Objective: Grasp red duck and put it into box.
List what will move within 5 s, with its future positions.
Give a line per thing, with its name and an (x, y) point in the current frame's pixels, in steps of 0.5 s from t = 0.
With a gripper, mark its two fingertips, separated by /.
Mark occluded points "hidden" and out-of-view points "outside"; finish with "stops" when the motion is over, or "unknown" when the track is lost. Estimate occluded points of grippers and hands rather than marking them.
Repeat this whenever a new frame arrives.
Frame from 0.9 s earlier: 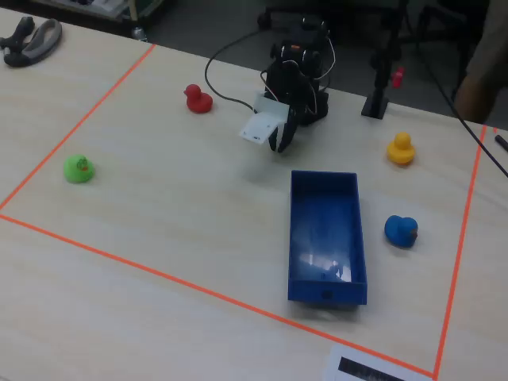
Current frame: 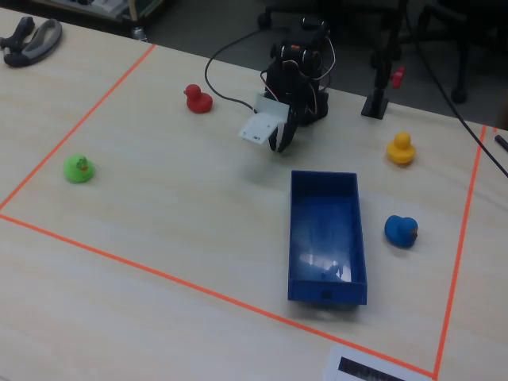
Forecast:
gripper: (276, 152)/(276, 152) (276, 152)/(276, 152) (276, 152)/(276, 152) (276, 152)/(276, 152) (276, 152)/(276, 152) (276, 152)/(276, 152) (277, 152)/(277, 152) (271, 151)/(272, 152) (185, 99)/(190, 106) (162, 70)/(165, 87) (174, 56)/(174, 74)

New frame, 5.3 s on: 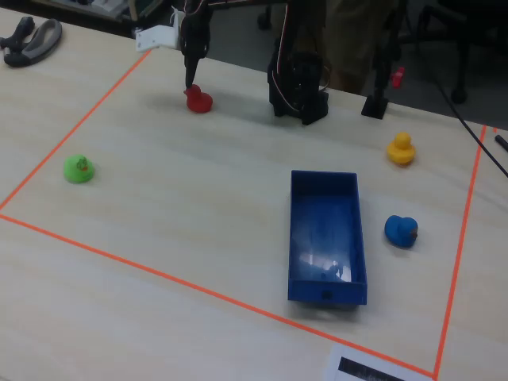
red rubber duck: (198, 99) (198, 99) (198, 98) (193, 96) (207, 106) (322, 179) (317, 204) (312, 208) stops
gripper: (187, 70)/(187, 87) (191, 87)/(191, 104) (195, 96)/(195, 113) (196, 101)/(196, 106) (208, 118)/(209, 121) (327, 197)/(332, 200) (326, 209)/(347, 222) (249, 162)/(249, 162) (265, 156)/(265, 156) (272, 157)/(272, 157) (277, 152)/(277, 152)

